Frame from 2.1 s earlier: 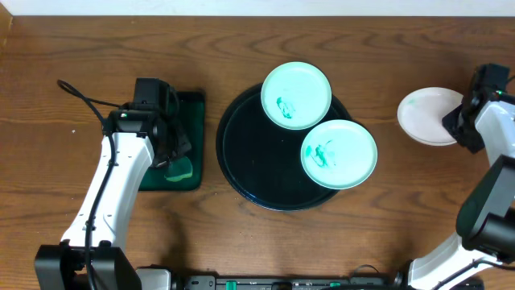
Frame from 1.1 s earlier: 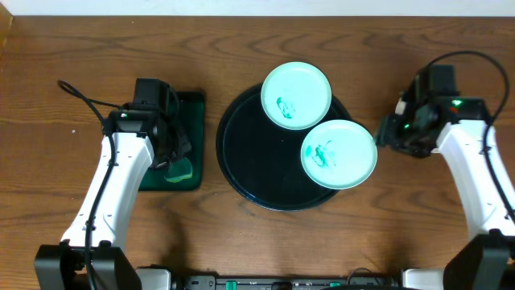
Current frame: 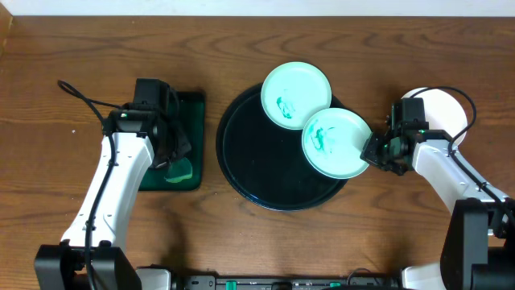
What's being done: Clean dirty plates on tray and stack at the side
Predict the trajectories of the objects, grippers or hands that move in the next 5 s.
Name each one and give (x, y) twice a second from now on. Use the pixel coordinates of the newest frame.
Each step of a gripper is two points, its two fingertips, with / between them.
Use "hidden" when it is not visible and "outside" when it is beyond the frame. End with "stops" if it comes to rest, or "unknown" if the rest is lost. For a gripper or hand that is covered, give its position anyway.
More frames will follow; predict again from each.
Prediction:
mint green plate: (337, 143) (300, 164) (294, 167) (293, 167) (293, 167) (294, 168) (295, 169) (293, 170) (263, 163) (266, 165) (270, 167)
mint green plate: (296, 95) (295, 95) (295, 95) (295, 95) (295, 95) (292, 95) (286, 94) (287, 94) (329, 122) (328, 118) (323, 112)
green sponge: (178, 164) (178, 164) (194, 158) (213, 151) (247, 156) (269, 164) (284, 172) (296, 181) (250, 165) (253, 169) (264, 173)
robot's left gripper: (174, 151)/(176, 150) (174, 151)/(176, 150) (174, 138)/(177, 137) (201, 135)/(203, 134) (261, 143)/(264, 143) (269, 152)/(271, 152) (304, 168)/(306, 168) (301, 176)/(303, 176) (248, 155)/(251, 155) (253, 159)/(255, 159) (267, 166)/(269, 166)
robot's right gripper: (369, 157)/(369, 157) (333, 164)/(333, 164) (326, 163)/(326, 163) (327, 164)/(327, 164) (327, 164)/(327, 164) (327, 164)/(327, 164) (331, 166)/(331, 166) (328, 169)/(328, 169) (327, 168)/(328, 168) (319, 164)/(330, 165) (315, 161)/(329, 162)

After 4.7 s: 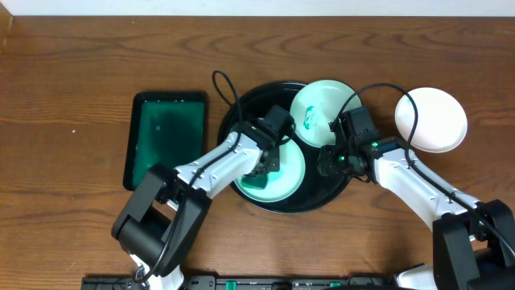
mint green plate: (325, 114) (322, 111) (319, 108) (316, 105) (320, 108) stops
green sponge: (257, 172) (267, 173) (278, 174) (288, 175) (274, 159) (249, 158) (259, 169) (268, 166) (254, 159) (229, 153) (206, 154)
robot's left gripper: (259, 163)/(261, 163) (268, 166)/(270, 166) (269, 167)/(271, 167) (296, 166)/(298, 166) (271, 143)/(273, 143) (237, 148)/(239, 148) (256, 161)/(258, 162) (284, 167)/(286, 167) (246, 143)/(248, 143) (223, 141)/(226, 141) (190, 140)/(193, 140)
robot's right gripper: (317, 163)/(331, 164) (308, 160)/(321, 161) (306, 162)/(306, 162) (304, 162)/(304, 162) (298, 163)/(298, 163) (297, 164)/(297, 164) (297, 164)/(297, 164) (297, 164)/(297, 164) (297, 165)/(297, 165) (297, 164)/(297, 164) (297, 158)/(297, 158)

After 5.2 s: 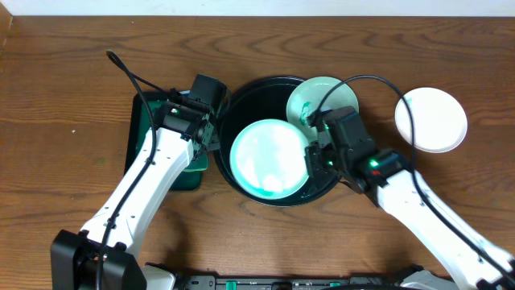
mint green plate: (270, 159) (295, 143) (295, 137) (293, 132) (298, 130) (299, 127) (298, 121) (310, 107) (303, 117) (318, 125) (318, 118)
green sponge: (198, 155) (200, 157) (201, 158) (187, 155) (168, 155) stops
robot's left gripper: (190, 140)/(193, 140) (194, 142)/(197, 141) (196, 143)/(198, 142) (179, 140)/(181, 139) (158, 142)/(160, 140) stops
robot's right gripper: (308, 150)/(308, 150) (332, 135)/(332, 135) (331, 122)/(331, 122) (317, 117)/(317, 117) (314, 122)/(314, 122) (314, 118)/(314, 118) (305, 125)/(305, 125) (332, 113)/(332, 113) (311, 105)/(311, 105) (306, 110)/(306, 110) (313, 105)/(313, 105)

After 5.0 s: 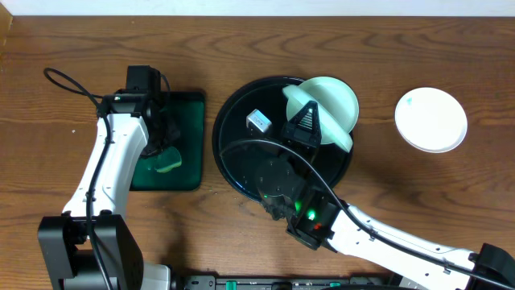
mint green plate: (318, 118) (315, 119) (315, 116) (273, 109) (249, 137) (316, 115) (393, 132) (440, 144) (430, 122) stops
robot's right gripper: (313, 105)/(313, 105) (318, 108)/(318, 108) (324, 107)/(324, 107) (298, 114)/(298, 114) (285, 127)/(285, 127) (365, 118)/(365, 118) (449, 145)/(449, 145) (472, 169)/(472, 169) (455, 141)/(464, 155) (401, 113)/(423, 125) (338, 110)/(367, 106)

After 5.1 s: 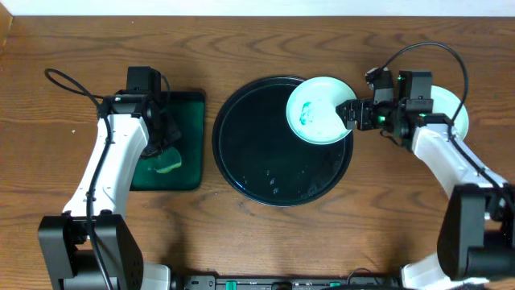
mint green plate: (323, 110) (314, 113) (304, 115) (305, 118) (308, 123) (308, 126) (308, 126) (308, 126) (300, 123) (295, 123) (277, 132)
robot's left gripper: (160, 143)/(162, 142) (160, 142)/(162, 141) (160, 142)/(162, 141) (160, 142)/(162, 141) (160, 143)/(162, 141) (160, 143)/(162, 141) (160, 141)/(162, 140) (160, 141)/(162, 140) (160, 142)/(162, 141) (162, 138)/(165, 137) (171, 151)/(173, 150)
robot's right gripper: (338, 108)/(366, 106) (337, 104)/(359, 106) (340, 105)/(340, 105) (323, 119)/(332, 122) (321, 111)/(330, 114) (313, 110)/(326, 112) (333, 130)/(349, 133) (329, 135)/(344, 140) (333, 127)/(335, 128) (326, 130)/(326, 130) (310, 137)/(310, 137)

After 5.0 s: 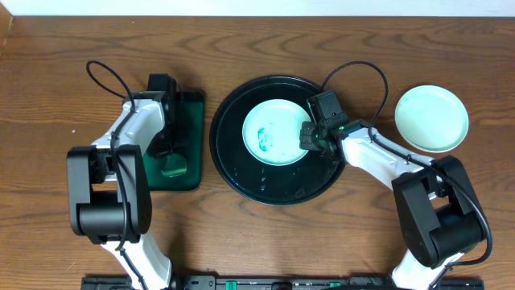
mint green plate: (277, 132) (277, 132) (277, 132) (276, 133) (274, 137) (274, 137) (273, 137) (271, 137) (270, 138) (267, 140) (263, 142)
green sponge: (174, 160) (174, 147) (206, 138) (248, 138) (264, 143) (281, 139) (274, 137) (260, 137) (269, 141) (257, 140) (245, 139)
robot's left gripper: (171, 151)/(173, 150) (171, 133)/(173, 132) (211, 122)/(213, 121) (253, 124)/(255, 124) (266, 136)/(268, 136) (293, 136)/(295, 135) (267, 132)/(268, 131) (249, 132)/(251, 131) (297, 141)/(299, 141) (275, 133)/(277, 133) (238, 132)/(240, 131)
robot's right gripper: (310, 137)/(310, 137) (310, 137)/(310, 137) (310, 138)/(310, 138) (309, 139)/(309, 139) (305, 142)/(305, 142) (306, 142)/(306, 142) (306, 143)/(306, 143) (304, 144)/(304, 144) (306, 145)/(306, 145) (306, 145)/(306, 145) (299, 147)/(299, 147)

